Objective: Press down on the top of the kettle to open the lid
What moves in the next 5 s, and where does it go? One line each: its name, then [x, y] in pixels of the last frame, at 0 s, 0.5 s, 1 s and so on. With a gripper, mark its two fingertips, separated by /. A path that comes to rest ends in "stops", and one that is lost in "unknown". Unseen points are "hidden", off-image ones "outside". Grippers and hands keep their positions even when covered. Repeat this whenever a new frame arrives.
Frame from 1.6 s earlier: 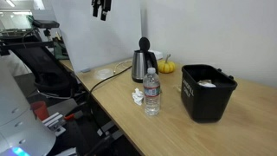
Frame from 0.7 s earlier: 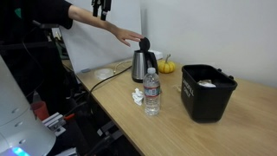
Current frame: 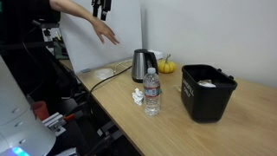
gripper: [104, 21]/[96, 17] [104, 21]/[96, 17] [104, 21]/[96, 17] [118, 28]/[110, 28] [128, 31]/[122, 31] [131, 37]/[129, 37] [137, 43]/[137, 43] [140, 45]/[140, 45] [143, 47]/[143, 47] [140, 46]/[140, 46] [142, 47]/[142, 47]

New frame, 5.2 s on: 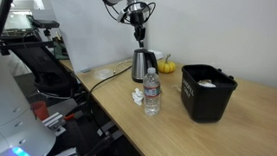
black kettle lid: [141, 51] [141, 51] [141, 51] [141, 51] [141, 51] [141, 49] [142, 47] [143, 45] stops
gripper: [142, 47]/[142, 47] [141, 48]/[141, 48] [142, 49]/[142, 49] [142, 49]/[142, 49] [142, 50]/[142, 50] [142, 50]/[142, 50] [139, 43]/[139, 43] [133, 28]/[133, 28] [121, 28]/[121, 28] [110, 33]/[110, 33] [111, 34]/[104, 33]

